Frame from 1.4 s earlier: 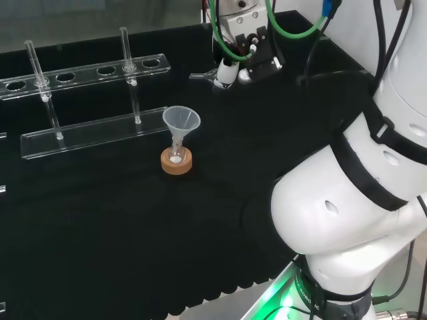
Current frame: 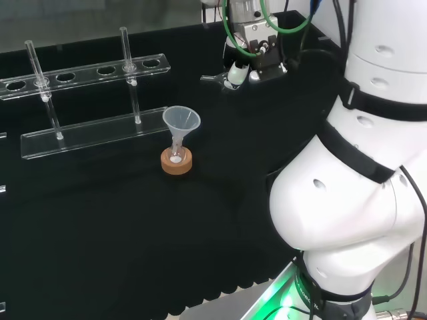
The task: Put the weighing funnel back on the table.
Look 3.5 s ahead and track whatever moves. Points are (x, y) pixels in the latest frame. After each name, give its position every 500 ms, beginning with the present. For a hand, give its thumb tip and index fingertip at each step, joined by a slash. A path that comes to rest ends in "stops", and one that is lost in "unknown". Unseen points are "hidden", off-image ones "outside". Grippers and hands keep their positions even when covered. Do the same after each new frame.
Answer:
glass weighing funnel: (222, 80) (217, 90) (213, 101) (209, 109) (208, 113) stops
five-fingered robot hand: (230, 73)/(230, 87) (226, 84)/(226, 96) (221, 94)/(222, 105) (217, 102)/(219, 112) (216, 107)/(218, 117) (216, 109)/(218, 119) (214, 108)/(216, 119) (215, 106)/(214, 116)

